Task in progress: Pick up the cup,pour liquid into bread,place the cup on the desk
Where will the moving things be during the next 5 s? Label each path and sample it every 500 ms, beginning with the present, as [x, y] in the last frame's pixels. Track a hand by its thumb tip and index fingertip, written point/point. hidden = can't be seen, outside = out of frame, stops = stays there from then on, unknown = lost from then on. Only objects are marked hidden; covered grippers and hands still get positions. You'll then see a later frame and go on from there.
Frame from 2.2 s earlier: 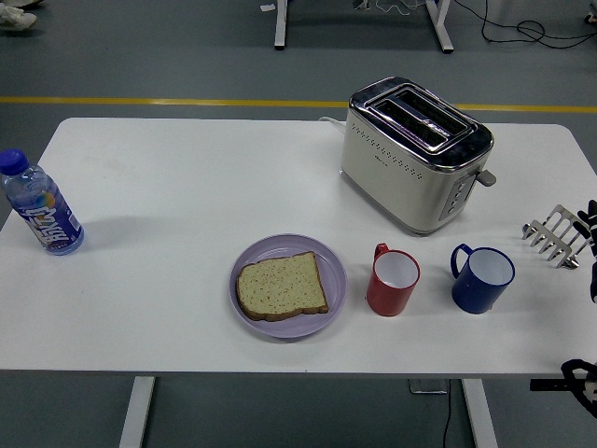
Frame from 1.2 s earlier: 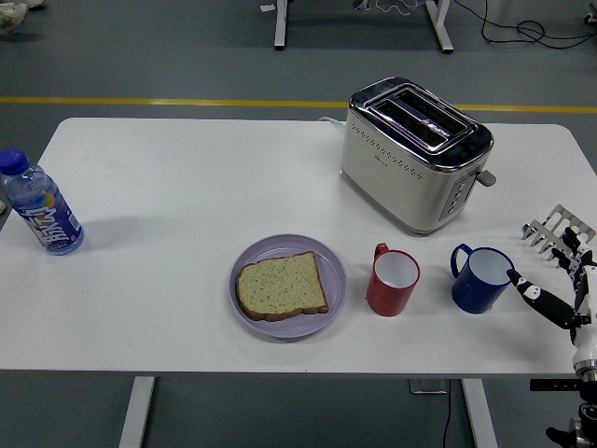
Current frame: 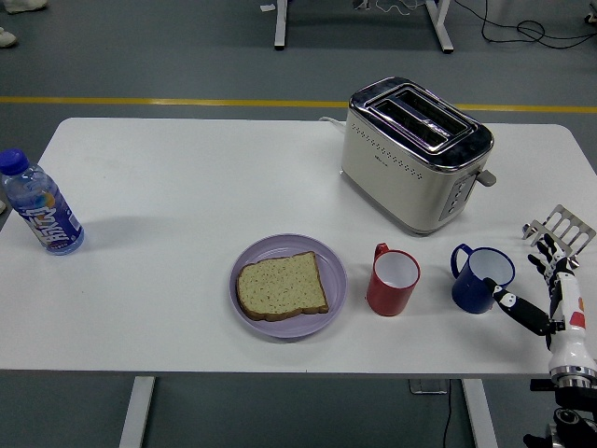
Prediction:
right robot hand: [486, 280]/[546, 235] [482, 284]/[542, 239] [475, 288]/[533, 241] [466, 288]/[521, 242] [460, 285]/[514, 240] [457, 282]/[512, 239] [458, 281]/[509, 240] [458, 281]/[505, 242] [458, 282]/[500, 246] stops

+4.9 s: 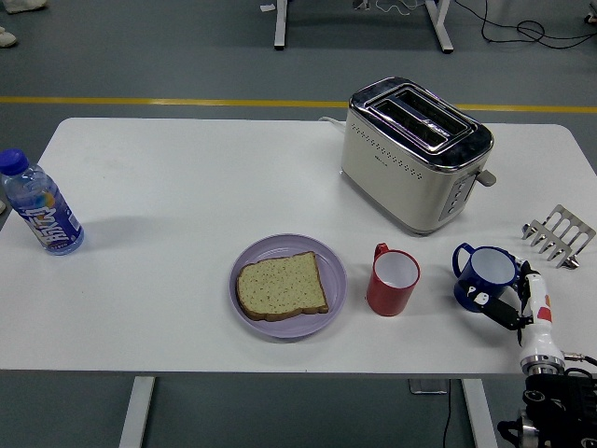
blue mug: [484, 278] [485, 278] [488, 277] [501, 268] [506, 246] [480, 218] [433, 192] [381, 171] [362, 163] [345, 186] [336, 197]
right robot hand: [459, 281]/[497, 248] [461, 281]/[498, 248] [465, 278]/[503, 248] [476, 268]/[515, 239] [480, 248]/[521, 215] [453, 228]/[498, 187] [406, 210]/[446, 158] [357, 196]/[384, 135] [347, 190]/[359, 126] [337, 214]/[333, 156] [332, 224]/[314, 172]

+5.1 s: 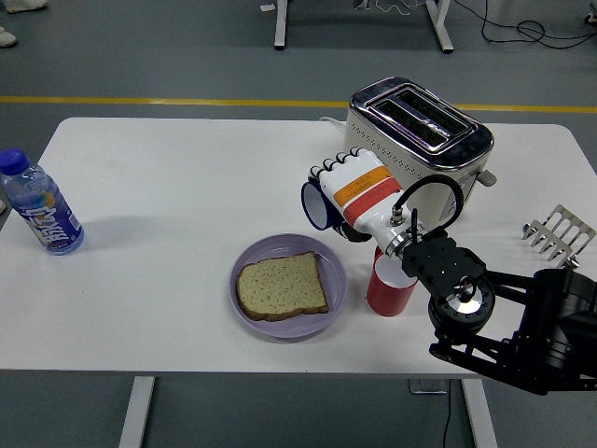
blue mug: [335, 199] [335, 203] [332, 204] [330, 184] [368, 159] [443, 167] [492, 195] [510, 224] [504, 240] [492, 252] [485, 258]
right robot hand: [331, 226]/[311, 175] [332, 230]/[310, 179] [330, 231]/[307, 182] [326, 212]/[312, 156] [346, 188]/[373, 118] [416, 178]/[461, 128] [464, 201]/[511, 161] [482, 228]/[530, 195] [478, 245]/[524, 213] [466, 256]/[512, 225] [459, 262]/[503, 232]

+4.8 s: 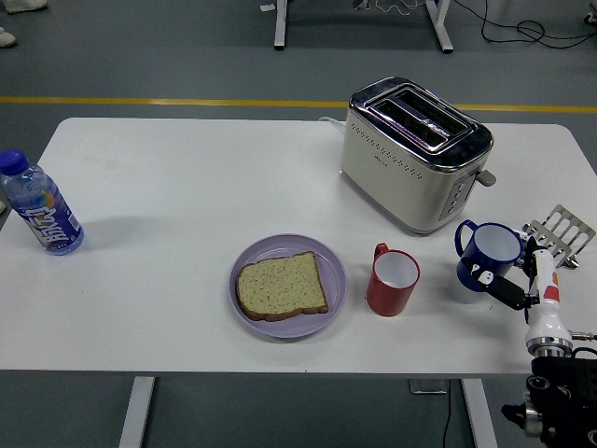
blue mug: [488, 256] [483, 263] [482, 273] [476, 275] [472, 275] [474, 275] stops
right robot hand: [462, 259]/[506, 229] [457, 267]/[500, 237] [457, 275]/[499, 246] [450, 278]/[492, 249] [447, 277]/[488, 248] [449, 277]/[490, 249] [453, 276]/[494, 249] [454, 279]/[494, 251] stops

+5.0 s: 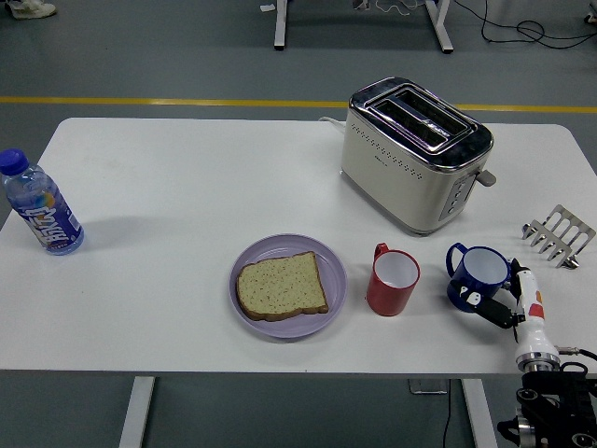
blue mug: [477, 278] [479, 277] [481, 276] [482, 275] [486, 273] stops
right robot hand: [451, 282]/[492, 253] [453, 281]/[493, 250] [455, 281]/[495, 246] [456, 284]/[501, 242] [461, 287]/[512, 241] [462, 286]/[516, 240] [465, 281]/[519, 232] [471, 273]/[531, 221] [469, 265]/[531, 207] [492, 233]/[568, 179] [555, 212]/[595, 199]

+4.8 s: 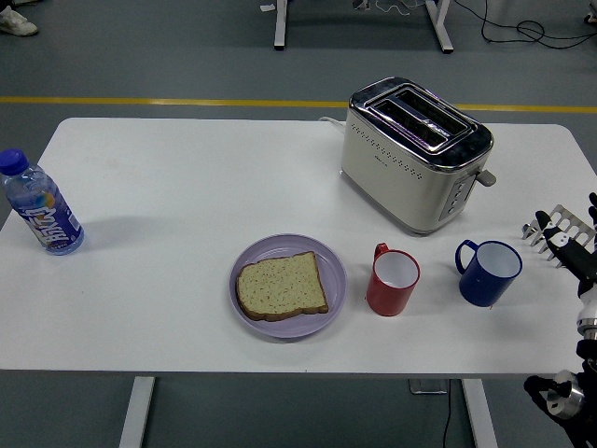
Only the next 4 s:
right robot hand: [538, 213]/[593, 194] [581, 210]/[595, 205] [593, 210]/[595, 215] [579, 219]/[595, 217] [572, 225]/[588, 220] [573, 226]/[587, 222] [568, 229]/[582, 224] [565, 233]/[578, 228] [564, 235]/[576, 230]

